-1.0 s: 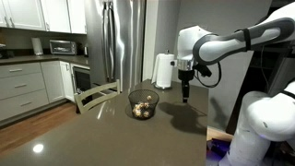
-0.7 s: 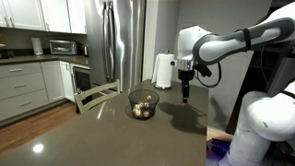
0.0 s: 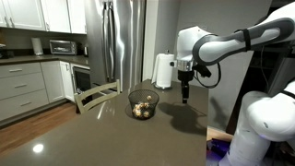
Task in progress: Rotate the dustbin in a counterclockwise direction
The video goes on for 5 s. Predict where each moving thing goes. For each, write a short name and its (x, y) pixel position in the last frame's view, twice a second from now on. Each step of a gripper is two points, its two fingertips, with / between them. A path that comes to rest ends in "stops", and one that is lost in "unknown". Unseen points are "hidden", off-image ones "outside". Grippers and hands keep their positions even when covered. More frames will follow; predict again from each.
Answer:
black wire mesh dustbin with foil-wrapped balls: (143, 105) (143, 105) (143, 105) (143, 105) (143, 105) (143, 105) (143, 105) (143, 105) (144, 105) (147, 106) (150, 110)
gripper: (184, 94)/(185, 103) (178, 99)/(178, 107) (169, 97)/(168, 103) (160, 91)/(156, 95) (158, 88)/(151, 93) (160, 88)/(152, 93) (163, 88)/(155, 89) (164, 94)/(155, 96) (162, 97)/(156, 99) (160, 101)/(157, 101) (157, 101)/(156, 101)

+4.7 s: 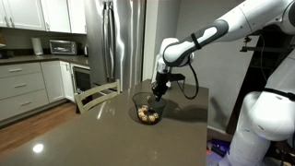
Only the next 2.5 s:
black wire mesh dustbin with foil-wrapped balls: (149, 108) (150, 112) (156, 118) (167, 124) (176, 129) (184, 135)
gripper: (158, 101)/(157, 101) (156, 102)/(156, 102) (161, 106)/(160, 106) (168, 109)/(168, 110) (169, 112)/(169, 112) (171, 118)/(172, 118)

